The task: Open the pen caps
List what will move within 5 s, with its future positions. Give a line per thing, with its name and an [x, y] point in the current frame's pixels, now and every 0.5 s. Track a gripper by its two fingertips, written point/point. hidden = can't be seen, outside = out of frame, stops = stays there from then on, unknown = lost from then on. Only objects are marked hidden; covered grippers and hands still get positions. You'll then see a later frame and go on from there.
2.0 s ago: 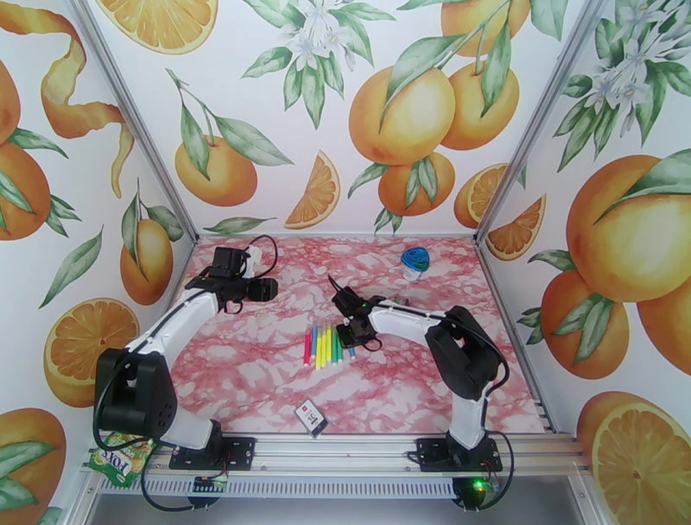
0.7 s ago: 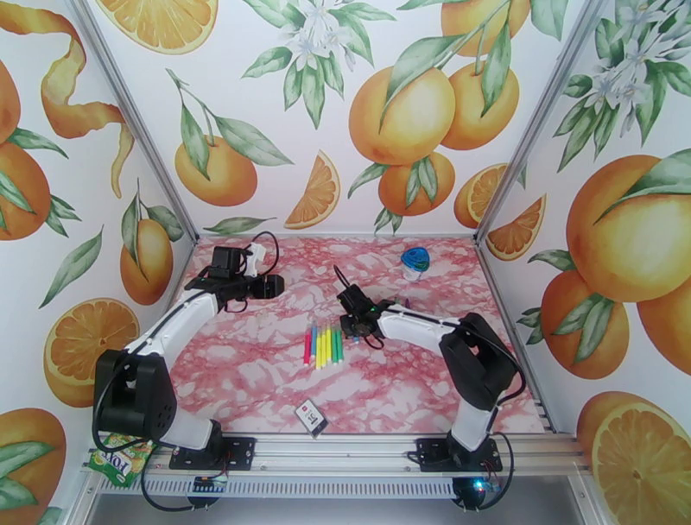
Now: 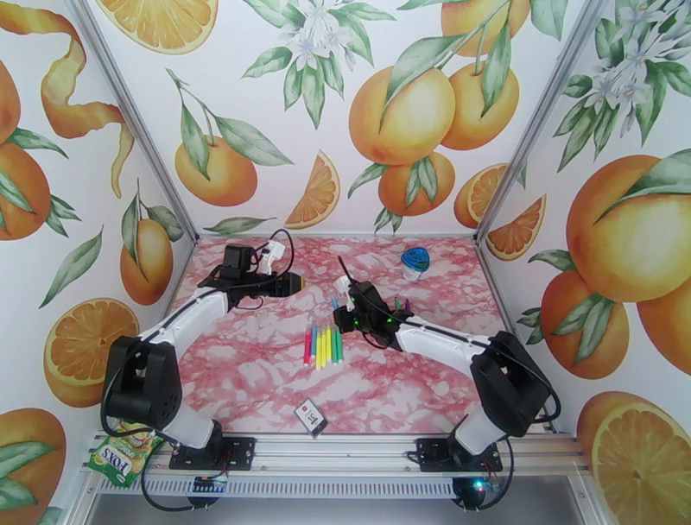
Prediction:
blue highlighter pen: [338, 313] [334, 313] [330, 312] [326, 311] stops
clear cap of blue pen: [333, 296] [329, 295] [325, 294] [321, 293] [321, 292] [321, 291] stops
left gripper: [304, 287]/[303, 279] [311, 290]/[311, 281] [318, 292]/[318, 283] [325, 294]/[325, 285] [325, 293]/[325, 285] [324, 292]/[324, 284] [324, 291]/[324, 284] [322, 290]/[322, 284] stops
right gripper: [337, 320]/[342, 319] [333, 319]/[338, 317] [329, 318]/[334, 316] [325, 317]/[330, 314] stops

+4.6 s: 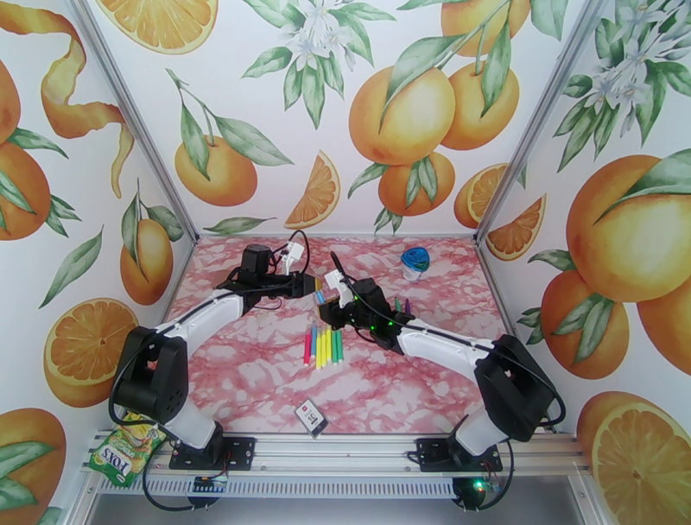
blue highlighter pen: [326, 307] [325, 306] [325, 305] [327, 313] [330, 316] [335, 313] [346, 306] [361, 299] [377, 292] [393, 288] [406, 292]
clear cap of blue pen: [317, 288] [317, 288] [317, 286] [303, 272] [293, 264] [292, 268] [289, 274] [282, 278] [275, 281] hidden hidden
left gripper: [318, 287]/[318, 284] [318, 286]/[318, 283] [317, 285]/[317, 282] [303, 272]/[303, 269] [294, 265]/[293, 262] [292, 269]/[291, 266] [289, 275]/[288, 272] [282, 279]/[281, 275] [275, 282]/[274, 279] [263, 285]/[262, 282] [256, 293]/[255, 289]
right gripper: [325, 313]/[330, 311] [324, 312]/[330, 310] [324, 311]/[329, 309] [326, 320]/[331, 317] [329, 323]/[334, 319] [334, 320]/[339, 317] [345, 313]/[350, 311] [360, 306]/[365, 305] [375, 299]/[380, 298] [390, 296]/[395, 296] [403, 299]/[408, 299]

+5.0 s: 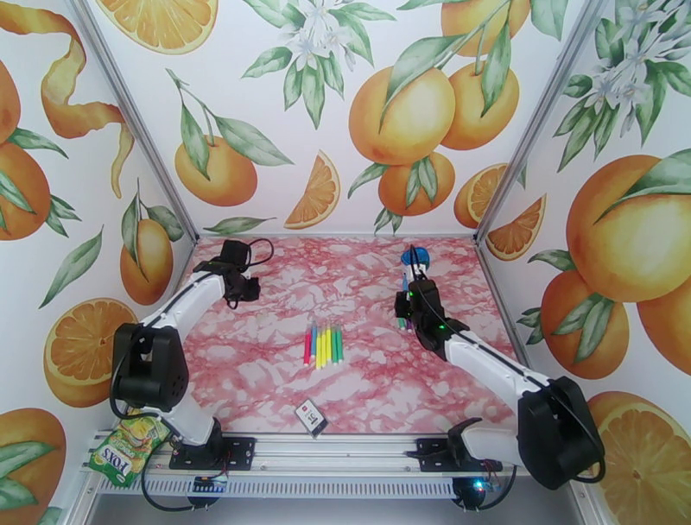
blue highlighter pen: [406, 292] [413, 300] [417, 308] [418, 312] stops
left gripper: [256, 293]/[255, 289] [253, 300]/[252, 297] [253, 308]/[252, 305] [254, 314]/[253, 311] [255, 318]/[253, 315] [255, 320]/[253, 316] [257, 320]/[252, 315] [259, 316]/[254, 309] [261, 311]/[256, 303] [271, 305]/[268, 296] [284, 298]/[282, 288]
right gripper: [403, 299]/[408, 299] [410, 307]/[416, 307] [413, 312]/[419, 312] [415, 317]/[420, 317] [415, 318]/[420, 318] [415, 320]/[421, 320] [413, 319]/[422, 319] [409, 313]/[419, 311] [406, 305]/[414, 302] [385, 310]/[392, 306] [360, 318]/[366, 312]

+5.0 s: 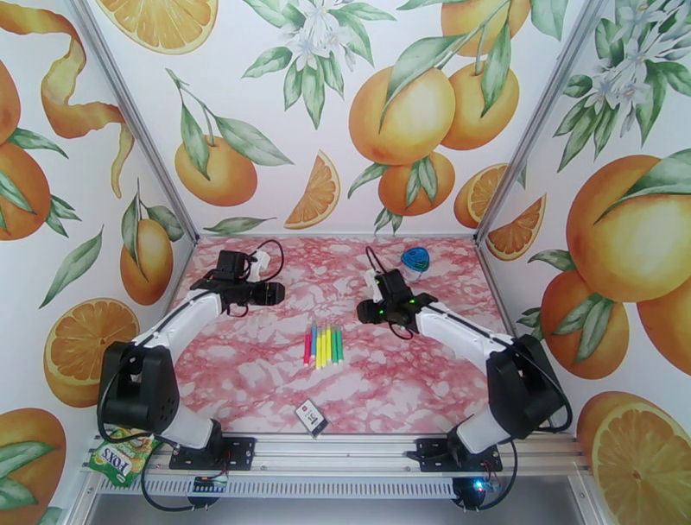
green highlighter pen: [339, 345] [339, 345] [339, 345] [339, 345] [344, 344] [348, 342] [353, 341] [349, 328] [344, 316] [338, 312] [337, 311]
clear cap of green pen: [338, 328] hidden hidden hidden hidden hidden hidden hidden [339, 301] [333, 294] [332, 293]
left gripper: [284, 298]/[282, 288] [284, 294]/[282, 284] [283, 297]/[281, 287] [283, 297]/[281, 287] [284, 296]/[282, 286] [284, 295]/[283, 285] [285, 294]/[284, 284] [300, 292]/[299, 283] [315, 291]/[314, 282] [328, 291]/[327, 282] [329, 292]/[329, 283]
right gripper: [360, 318]/[366, 312] [337, 338]/[344, 336] [335, 345]/[343, 344] [335, 348]/[343, 347] [340, 347]/[348, 346] [346, 347]/[352, 345] [351, 347]/[356, 345] [347, 334]/[353, 332] [343, 323]/[348, 321] [336, 316]/[341, 315] [334, 316]/[340, 315]

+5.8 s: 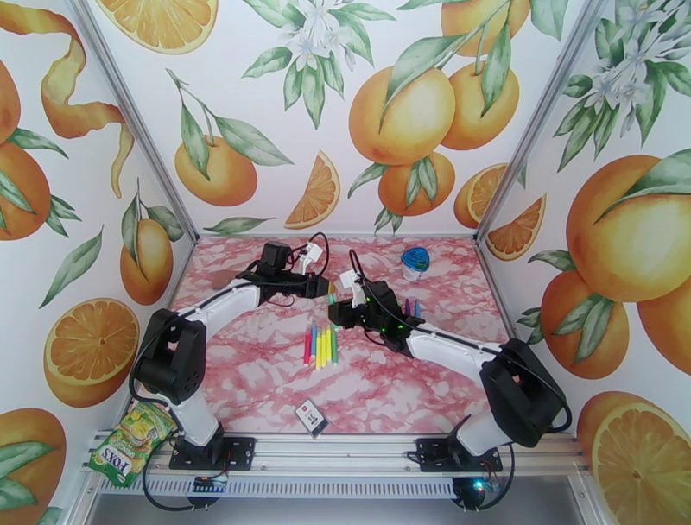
green highlighter pen: [335, 310] [336, 310] [337, 311] [338, 311] [338, 311] [341, 325] [347, 330] [361, 316] [384, 301] [410, 301] [423, 310]
clear cap of green pen: [330, 293] [330, 293] [330, 293] [330, 294] [330, 294] [307, 280] [293, 274] hidden hidden hidden hidden
left gripper: [333, 293]/[333, 284] [332, 293]/[332, 286] [332, 293]/[332, 287] [331, 293]/[331, 288] [331, 293]/[331, 289] [309, 280]/[308, 277] [294, 275]/[293, 272] [282, 283]/[281, 279] [263, 292]/[262, 289] [247, 303]/[246, 300] [245, 313]/[243, 310]
right gripper: [333, 315]/[338, 314] [334, 316]/[339, 314] [335, 316]/[340, 314] [336, 317]/[341, 314] [337, 317]/[342, 315] [340, 331]/[346, 328] [346, 336]/[351, 333] [360, 323]/[366, 320] [382, 309]/[388, 307] [407, 308]/[412, 307] [420, 315]/[425, 315]

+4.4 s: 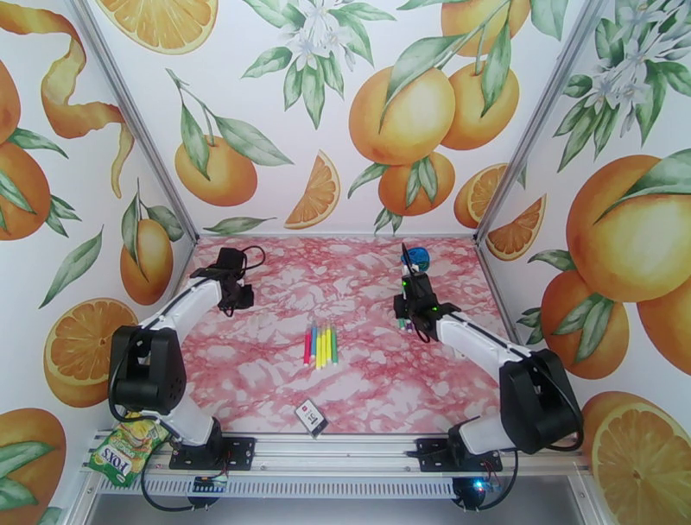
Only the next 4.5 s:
green highlighter pen: [407, 299] [421, 308] [427, 316] stops
left gripper: [248, 301]/[247, 298] [245, 311]/[244, 308] [245, 319]/[243, 316] [246, 322]/[243, 319] [248, 323]/[242, 318] [250, 320]/[243, 314] [250, 314]/[245, 307] [258, 305]/[254, 296] [269, 296]/[266, 286] [274, 291]/[272, 282]
right gripper: [404, 307]/[409, 306] [418, 313]/[423, 313] [424, 320]/[430, 320] [424, 322]/[430, 322] [423, 322]/[431, 322] [408, 320]/[417, 319] [385, 317]/[393, 314] [356, 328]/[363, 325] [336, 342]/[344, 340] [330, 349]/[339, 348]

